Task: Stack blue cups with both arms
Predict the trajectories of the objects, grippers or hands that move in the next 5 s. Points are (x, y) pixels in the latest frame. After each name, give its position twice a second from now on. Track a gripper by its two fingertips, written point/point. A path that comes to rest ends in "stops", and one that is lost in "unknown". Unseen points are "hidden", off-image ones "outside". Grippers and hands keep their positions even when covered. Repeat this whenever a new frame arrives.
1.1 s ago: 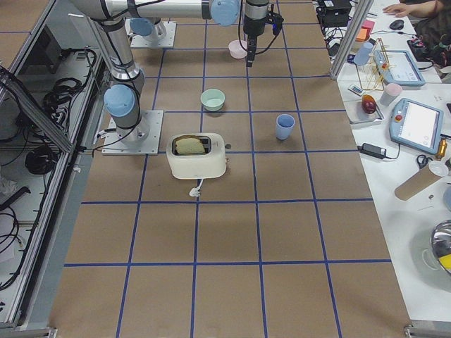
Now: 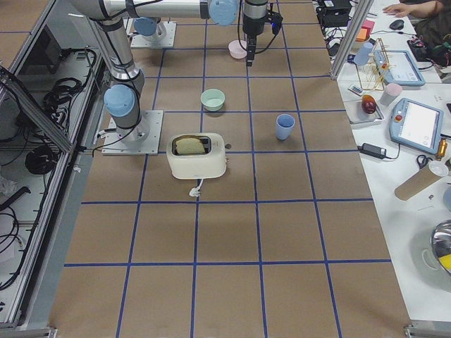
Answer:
blue cup: (285, 127) (285, 127) (285, 127) (285, 127) (285, 127) (285, 127) (285, 127) (285, 127) (285, 127) (284, 123) (280, 103)
blue cup: hidden hidden hidden hidden hidden (277, 35) (274, 57) (272, 69) stops
right gripper: (249, 66)/(249, 61) (253, 72)/(254, 66) (258, 77)/(258, 72) (266, 90)/(266, 84) (279, 113)/(279, 107) (291, 133)/(289, 127) (290, 137)/(288, 130) (288, 138)/(287, 133) (285, 136)/(285, 133) (285, 131)/(285, 128) (281, 108)/(281, 105)
left gripper: outside outside outside outside outside (279, 35)/(279, 32) (276, 54)/(276, 50) (270, 52)/(270, 48) (261, 23)/(261, 19) outside outside

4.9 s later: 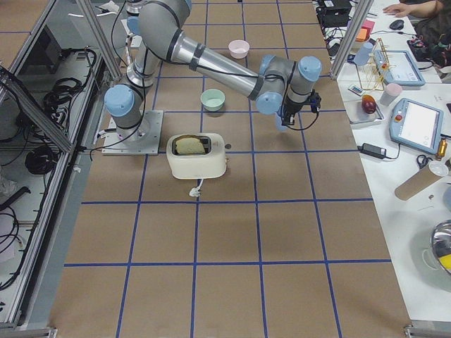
blue cup: (284, 119) (273, 69) (272, 63) (271, 56) (270, 53) (272, 58) (273, 62) stops
right gripper: (285, 125)/(285, 123) (274, 73)/(274, 70) (272, 67)/(272, 64) (270, 60)/(270, 57) (270, 56)/(270, 53) (272, 58)/(272, 55) (274, 59)/(274, 55) (274, 60)/(274, 55) (270, 63)/(270, 58) (260, 66)/(260, 61) (247, 69)/(247, 64)

